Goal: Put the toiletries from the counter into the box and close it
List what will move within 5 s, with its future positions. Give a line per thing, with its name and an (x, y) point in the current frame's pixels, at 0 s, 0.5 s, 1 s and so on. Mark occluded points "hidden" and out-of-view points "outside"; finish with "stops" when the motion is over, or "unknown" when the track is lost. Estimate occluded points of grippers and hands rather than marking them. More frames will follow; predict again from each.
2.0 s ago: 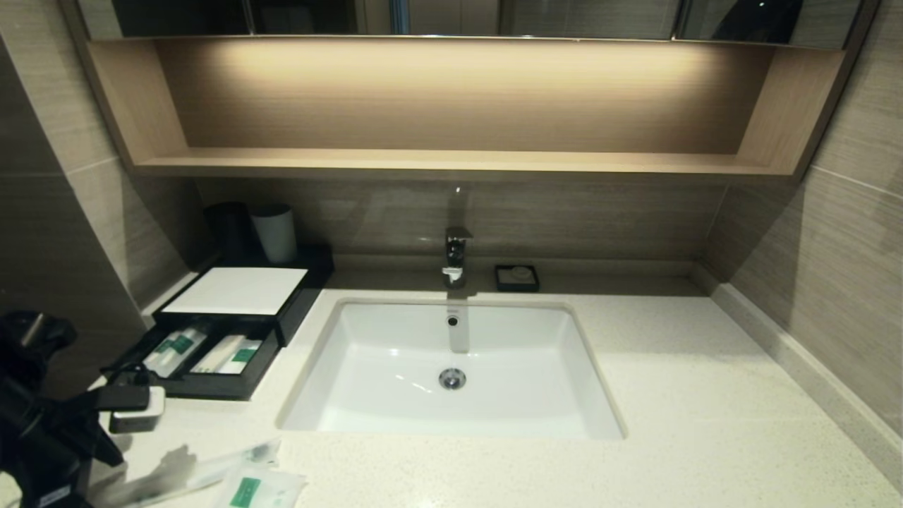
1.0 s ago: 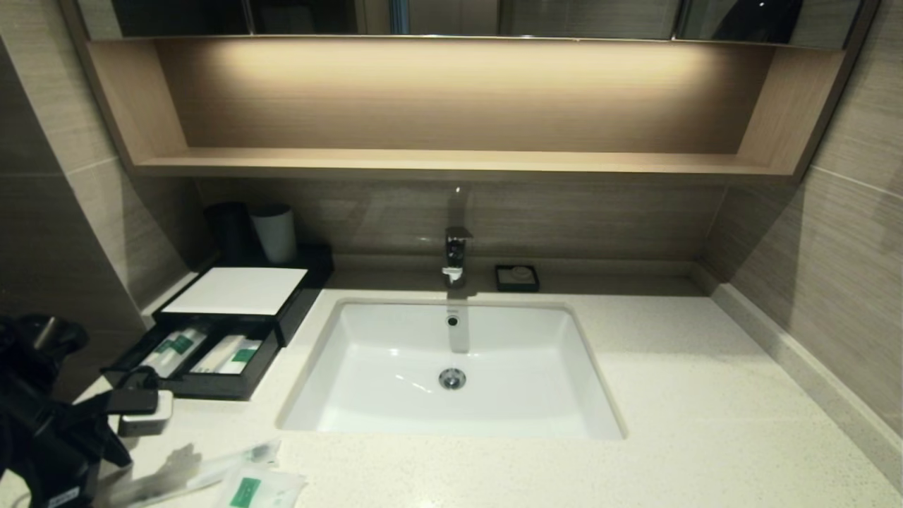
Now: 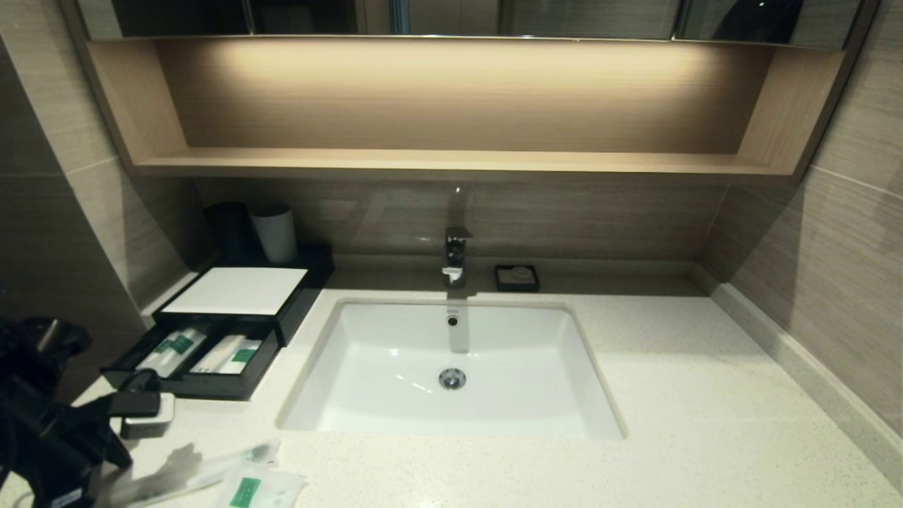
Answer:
long wrapped toothbrush packet: (186, 478) (186, 478) (186, 478) (184, 474) (181, 461) (189, 430) (193, 400) (190, 380) (182, 371) (173, 363) (153, 350)
robot's left gripper: (97, 504) (99, 506) (99, 506) (94, 507) (90, 494) (100, 476) (102, 440) (94, 446) (110, 425) (99, 408) (76, 390)

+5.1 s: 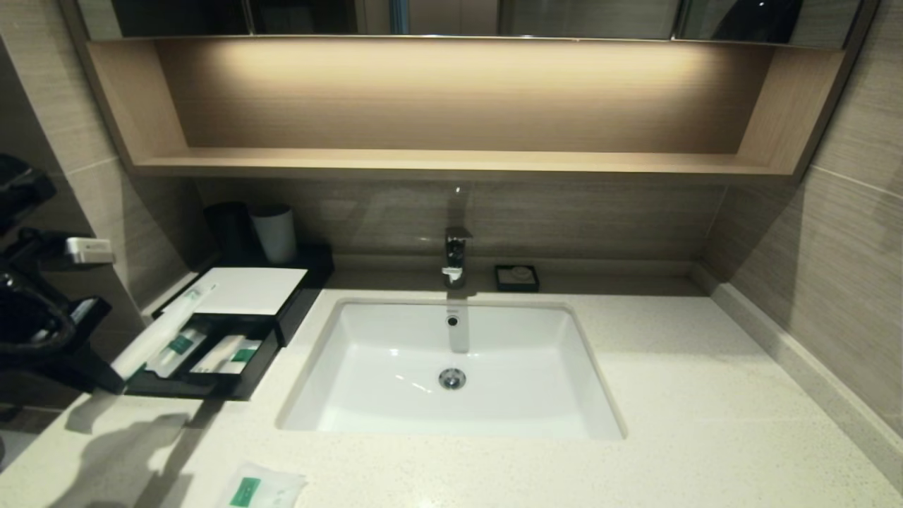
long wrapped toothbrush packet: (147, 346) (159, 340) (138, 339) (133, 350) (102, 358) (110, 364) (123, 367) (136, 362) (142, 361) (152, 356) (159, 353)
robot's left gripper: (82, 384) (105, 371) (89, 364) (78, 373) (40, 378) (45, 386) (65, 389) (84, 381) (94, 378) (111, 370) (126, 363)

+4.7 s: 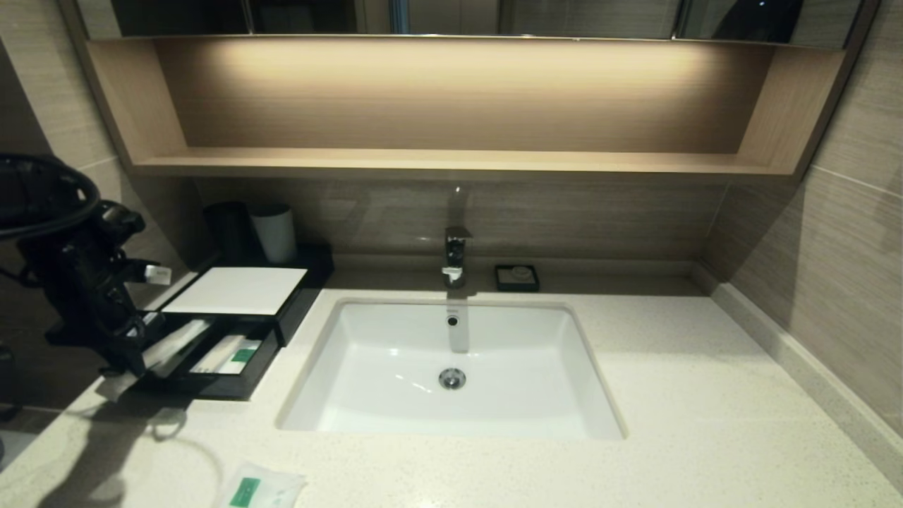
robot's left gripper: (119, 367) (131, 360) (141, 354) (148, 345) (162, 334) (167, 334) (169, 334) (168, 335) (166, 325) (163, 304) (168, 336)

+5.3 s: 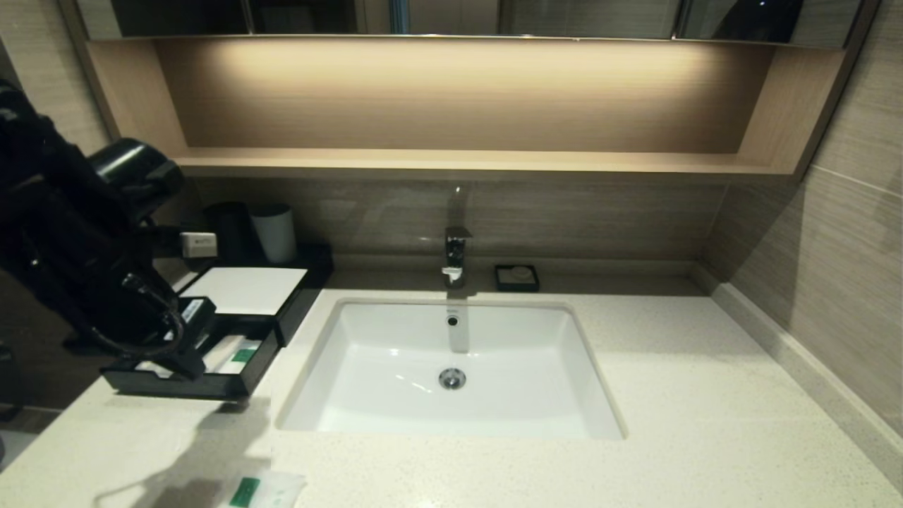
robot's left gripper: (178, 365) (170, 449) (186, 484) (205, 489) (221, 499) (220, 498) (225, 500) (223, 502) outside outside outside

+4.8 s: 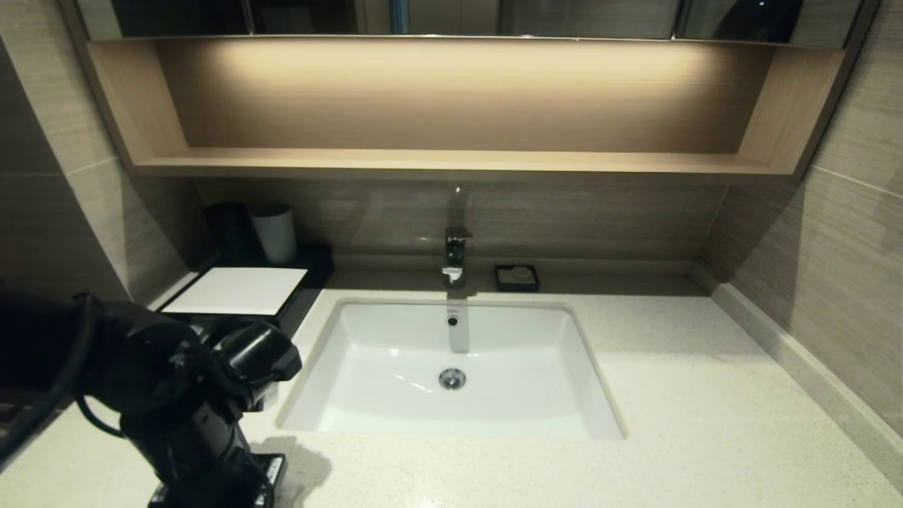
robot's left gripper: outside outside (233, 500) (240, 494) (244, 497) (245, 497) (244, 501) (250, 497) stops

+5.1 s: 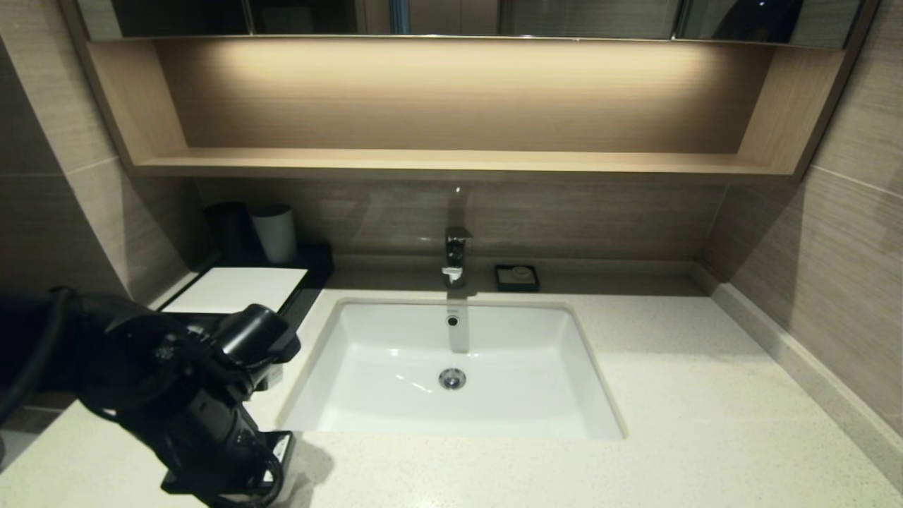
white sachet with green label: (267, 485) (260, 469) (257, 432) (237, 383) (217, 349) (209, 333) (203, 329) (196, 327) (196, 331) (203, 340) (210, 347)
robot's left gripper: (248, 488) (246, 475) (241, 440) (214, 394) (197, 359) (195, 342) (173, 336) (177, 337) (181, 338) (188, 348) (193, 352)

